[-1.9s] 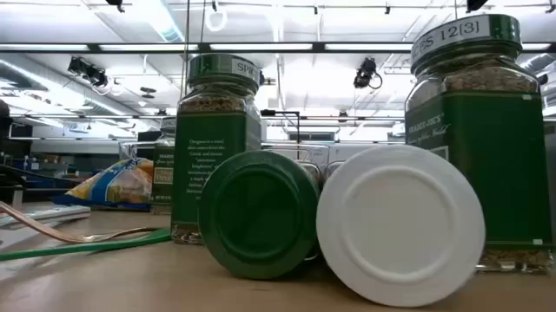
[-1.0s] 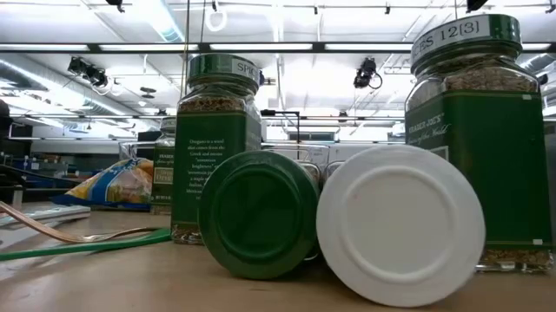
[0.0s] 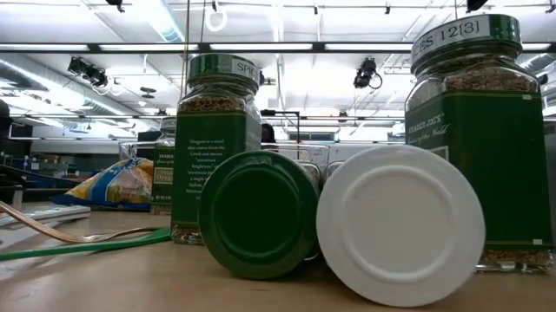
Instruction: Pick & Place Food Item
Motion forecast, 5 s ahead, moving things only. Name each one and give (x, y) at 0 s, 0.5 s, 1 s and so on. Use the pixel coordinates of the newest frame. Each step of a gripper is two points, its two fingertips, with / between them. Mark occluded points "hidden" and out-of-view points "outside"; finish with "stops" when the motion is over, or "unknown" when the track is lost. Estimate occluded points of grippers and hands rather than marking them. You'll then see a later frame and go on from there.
robot's left gripper: outside outside outside (193, 6)/outside (211, 31)/(207, 21) (210, 58)/(203, 44) (217, 52)/(210, 36) stops
robot's right gripper: outside outside outside (437, 11)/(431, 21) (408, 55)/(404, 62) (382, 93)/(381, 93) (366, 102)/(364, 110) (362, 145)/(362, 149) (369, 179)/(372, 177) (364, 195)/(368, 192) (361, 194)/(362, 194)

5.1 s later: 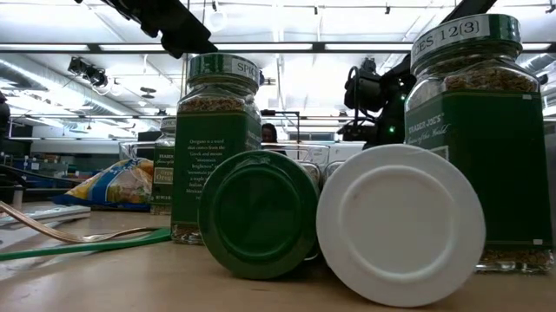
orange snack packet: hidden hidden (350, 154) (349, 109) (348, 53) (336, 24) (296, 43) (295, 74) (301, 80) stops
robot's left gripper: (218, 51)/(210, 36) (218, 51)/(210, 37) (219, 47)/(212, 33) (219, 47)/(212, 33) (223, 42)/(216, 26) (227, 40)/(221, 25) (257, 26)/(255, 13) (275, 35)/(282, 24) (276, 50)/(291, 44) (281, 53)/(295, 43) (291, 56)/(297, 53)
robot's right gripper: (363, 195)/(363, 195) (367, 193)/(367, 193) (363, 144)/(363, 144) (353, 70)/(353, 70) (347, 12)/(347, 12) outside (301, 26)/(301, 26) (306, 53)/(306, 53) stops

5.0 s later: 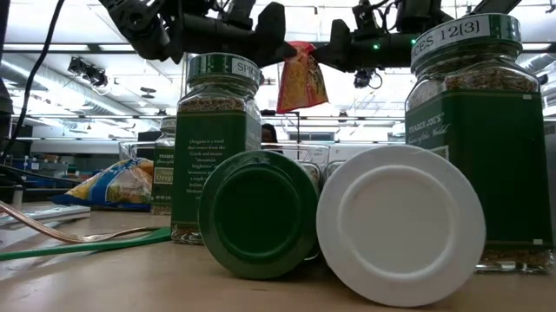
orange snack packet: (301, 79) (294, 82) (288, 85) (245, 95) (187, 112) (162, 140) (160, 161) hidden hidden hidden hidden
robot's left gripper: (291, 56)/(297, 53) (293, 58)/(294, 58) (288, 58)/(288, 58) (255, 54)/(255, 54) (201, 74)/(201, 74) (184, 116)/(185, 116) (176, 131)/(178, 133) (225, 58)/(231, 54) (236, 25)/(240, 17) (210, 57)/(209, 46) (162, 121)/(155, 112)
robot's right gripper: (308, 55)/(308, 55) (307, 55)/(308, 56) (306, 44)/(313, 51) (313, 39)/(318, 47) (316, 55)/(319, 62) (317, 55)/(320, 63) (317, 55)/(320, 63) (319, 29)/(319, 40) outside/(389, 10) (408, 10)/(403, 25) (406, 14)/(401, 29)

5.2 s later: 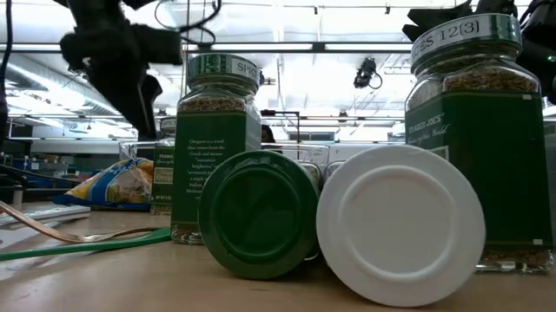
blue and yellow food bag: (115, 185) (113, 186) (113, 183) (169, 88) hidden hidden (265, 36) (204, 88) hidden hidden hidden
robot's left gripper: (153, 142)/(144, 138) (144, 176)/(134, 179) (139, 175)/(139, 175) (190, 53)/(190, 53) outside outside (241, 10)/(241, 10) (201, 70)/(201, 70) (197, 122)/(197, 122) (195, 157)/(196, 158) (197, 146)/(207, 149)

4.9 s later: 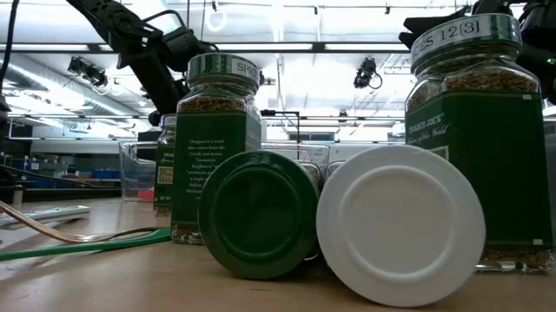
red and white food pouch: hidden hidden hidden hidden hidden hidden hidden hidden (281, 64) hidden (251, 16)
robot's left gripper: (197, 149)/(204, 150) (231, 80)/(242, 73) (222, 36)/(220, 18) (193, 62)/(188, 44) (194, 62)/(189, 44) (194, 62)/(189, 45) (194, 62)/(189, 45) (194, 62)/(189, 45) (194, 47)/(186, 27) (190, 24)/(181, 3) (214, 28)/(214, 16)
robot's right gripper: (402, 23)/(397, 37) (402, 23)/(397, 37) (406, 21)/(396, 37) (369, 37)/(362, 51) (335, 121)/(328, 125) (330, 189)/(323, 175) (333, 190)/(332, 187) (317, 161)/(316, 161) outside outside (269, 17)/(269, 17)

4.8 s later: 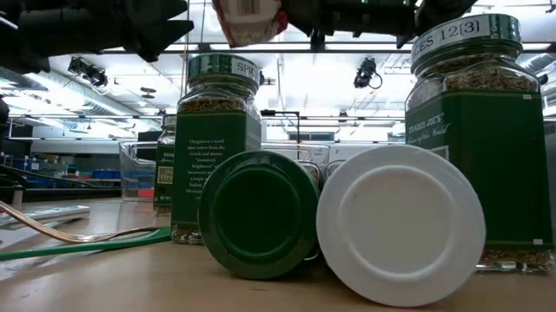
red and white food pouch: (249, 10) (255, 23) (256, 28) (255, 28) (259, 33) hidden hidden hidden (169, 160) (167, 166) (167, 169)
robot's left gripper: (196, 23)/(190, 5) (239, 30)/(245, 25) (248, 29)/(252, 29) (249, 30)/(251, 30) (248, 36)/(250, 36) (246, 43)/(248, 44) (214, 76)/(217, 78) (176, 111)/(180, 115) (168, 136)/(177, 142) (179, 109)/(193, 117) (239, 51)/(243, 34)
robot's right gripper: (268, 9)/(268, 9) (270, 27)/(270, 27) (270, 29)/(270, 29) (271, 21)/(271, 28) outside outside/(382, 6) (404, 28)/(396, 37) (397, 47)/(391, 55) (396, 50)/(390, 58) (394, 58)/(388, 66) (394, 58)/(388, 66)

